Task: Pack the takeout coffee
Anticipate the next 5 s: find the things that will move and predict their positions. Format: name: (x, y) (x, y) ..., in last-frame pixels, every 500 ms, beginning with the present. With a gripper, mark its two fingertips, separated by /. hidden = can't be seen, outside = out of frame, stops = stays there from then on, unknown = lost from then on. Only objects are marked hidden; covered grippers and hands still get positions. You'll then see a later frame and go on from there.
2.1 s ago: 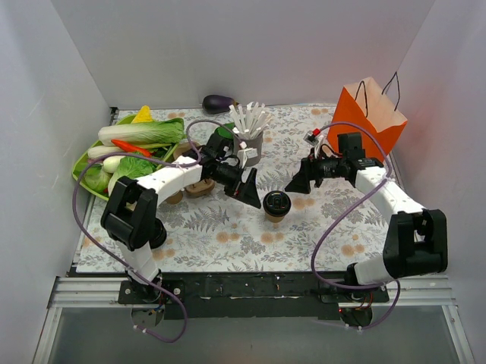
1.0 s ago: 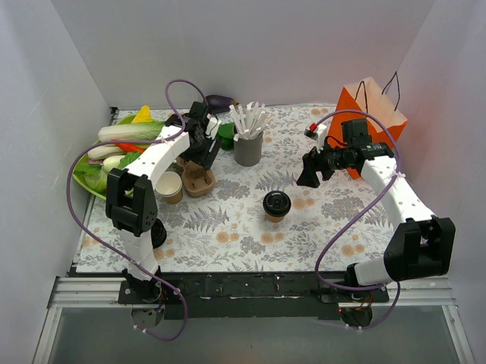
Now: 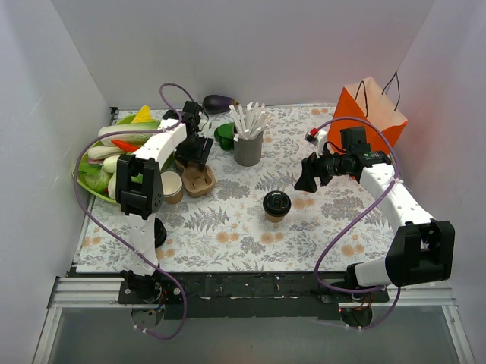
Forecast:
coffee cup with black lid: (276, 206) (276, 206) (276, 206) (276, 206) (276, 206) (276, 206) (273, 202) (259, 190) (246, 183) (234, 176) (232, 175)
cardboard cup carrier: (193, 170) (195, 171) (198, 171) (199, 168) (207, 229) (214, 239) stops
robot's left gripper: (187, 166)/(202, 170) (190, 166)/(201, 169) (193, 166)/(203, 170) (197, 160)/(206, 165) (206, 219)/(210, 230) (212, 227)/(215, 243) (203, 179)/(220, 196) (172, 156)/(197, 167) (167, 156)/(193, 166) (185, 134)/(208, 142) (193, 132)/(214, 139)
robot's right gripper: (295, 186)/(306, 175) (295, 187)/(306, 176) (295, 188)/(306, 178) (296, 192)/(307, 181) (296, 193)/(307, 182) (298, 213)/(303, 195) (286, 221)/(291, 204) (260, 202)/(265, 189) (240, 192)/(246, 179) (292, 169)/(303, 154) (368, 114)/(389, 105)

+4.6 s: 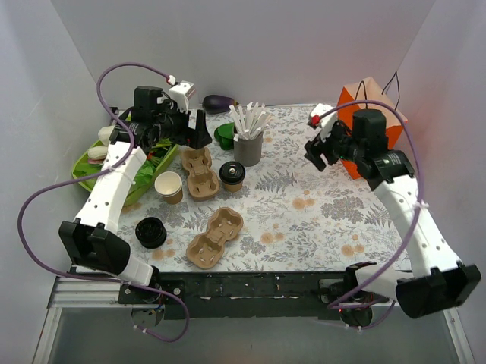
orange paper bag: (366, 128) (366, 128) (366, 128) (365, 128) (364, 128) (362, 132) (353, 158) (339, 171) (334, 171) (336, 168) (336, 167)
robot's left gripper: (190, 132)/(212, 139) (194, 132)/(214, 140) (197, 136)/(217, 146) (197, 136)/(217, 146) (198, 137)/(219, 147) (200, 138)/(220, 148) (196, 156)/(215, 170) (201, 185)/(212, 201) (211, 215)/(215, 230) (209, 230)/(217, 239) (210, 238)/(219, 247)
robot's right gripper: (306, 154)/(320, 137) (390, 106)/(414, 100) (390, 101)/(411, 96) (391, 106)/(410, 100) (390, 113)/(402, 110) (391, 118)/(391, 118) (382, 135)/(382, 135) (369, 154)/(369, 154) stops

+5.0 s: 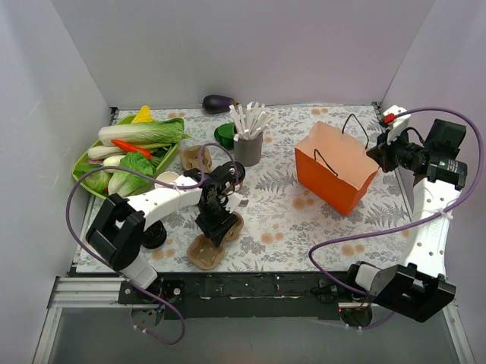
cardboard cup carrier: (215, 240) (218, 237) (222, 231) (220, 229) (219, 227) (218, 228) (218, 228) (225, 217) (241, 159) (261, 126) (271, 131)
orange paper bag: (336, 168) (336, 166) (337, 165) (337, 165) (337, 165) (337, 164) (336, 163) (332, 171) (314, 188) (292, 205) (285, 207)
robot's left gripper: (210, 238)/(218, 246) (212, 235)/(220, 242) (216, 228)/(219, 230) (217, 218)/(229, 228) (220, 217)/(229, 224) (219, 219)/(227, 226) (218, 222)/(225, 227) (220, 226)/(225, 232) (240, 148)/(245, 157) (257, 115)/(262, 125) (266, 127)/(270, 137)
robot's right gripper: (368, 151)/(368, 151) (368, 150)/(368, 150) (369, 149)/(369, 149) (369, 150)/(369, 150) (369, 149)/(369, 149) (368, 148)/(368, 148) (368, 148)/(368, 148) (366, 152)/(366, 152) (349, 167)/(349, 167) (317, 182)/(317, 182) (314, 172)/(323, 157)

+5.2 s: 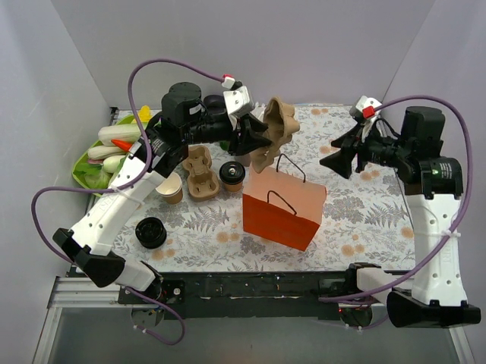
cardboard cup carrier: (273, 134) (276, 146) (279, 157) (283, 165) (282, 175) (280, 181) (281, 182) (281, 181) (277, 177) (274, 173) (267, 184)
orange paper bag: (283, 208) (284, 208) (284, 208) (284, 208) (284, 208) (282, 208) (282, 207) (280, 204) (276, 196) (272, 190) (266, 192)
robot's left gripper: (269, 130)/(272, 141) (273, 135)/(274, 147) (276, 154)/(275, 166) (283, 160)/(282, 171) (279, 170)/(276, 181) (278, 179)/(274, 189) (278, 183)/(274, 193) (284, 173)/(280, 183) (278, 166)/(275, 176) (276, 164)/(275, 174) (270, 174)/(269, 184)
robot's right gripper: (320, 159)/(332, 143) (344, 134)/(365, 123) (339, 145)/(358, 137) (343, 149)/(362, 140) (342, 152)/(362, 144) (337, 151)/(356, 143) (334, 151)/(353, 144) (330, 157)/(347, 149) (323, 166)/(338, 156) (321, 169)/(335, 159) (320, 169)/(334, 159)

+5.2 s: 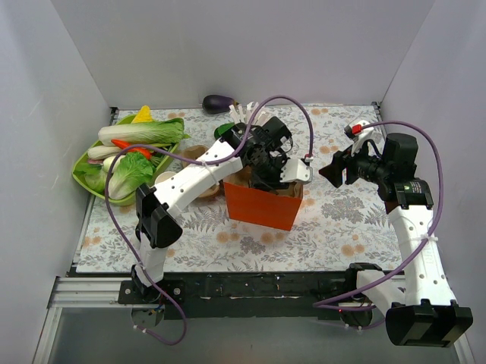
cardboard cup carrier: (265, 191) (261, 196) (262, 202) (263, 203) (263, 203) (264, 205) hidden hidden hidden (264, 208) (254, 200)
orange paper bag: (264, 196) (260, 200) (261, 207) (262, 206) (263, 206) (264, 206) (262, 204) (261, 203) (260, 203) (264, 202) (259, 194)
robot's left gripper: (268, 182)/(267, 191) (265, 189)/(264, 198) (267, 197)/(267, 206) (270, 191)/(271, 201) (266, 197)/(267, 206) (263, 200)/(264, 209) (260, 205)/(261, 213) (257, 211)/(257, 219) (256, 211)/(257, 219) (257, 204)/(260, 220) (267, 185)/(272, 208)
robot's right gripper: (320, 169)/(334, 159) (320, 169)/(334, 159) (311, 175)/(321, 164) (304, 180)/(313, 169) (301, 177)/(312, 167) (304, 177)/(316, 167) (303, 173)/(315, 161) stops

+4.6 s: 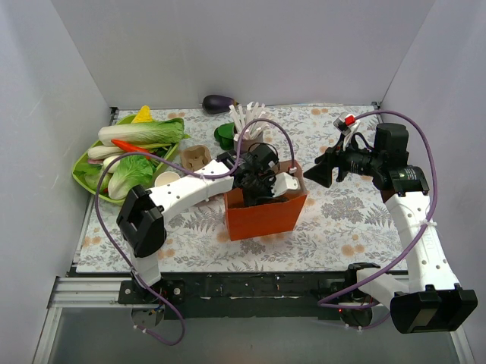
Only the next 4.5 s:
cardboard cup carrier: (264, 208) (251, 197) (251, 205) (257, 201) (265, 200) (266, 201) (266, 201) (268, 200) (271, 197) (272, 196)
orange paper bag: (265, 202) (257, 192) (250, 203) (256, 198) (267, 191) (268, 192) (268, 192) (269, 191) (273, 188) (275, 186)
robot's left gripper: (258, 202)/(261, 218) (269, 181)/(273, 204) (269, 178)/(275, 197) (278, 141)/(289, 165) (222, 105)/(247, 129) (227, 124)/(249, 146) (211, 114)/(236, 130) (209, 112)/(236, 129) (209, 112)/(235, 130) (211, 116)/(237, 134)
robot's right gripper: (304, 172)/(315, 160) (303, 172)/(315, 160) (302, 171)/(313, 159) (298, 157)/(307, 146) (276, 143)/(284, 131) (288, 136)/(301, 123) (295, 178)/(306, 161) (281, 187)/(293, 173) (292, 169)/(295, 166) (297, 173)/(300, 169)

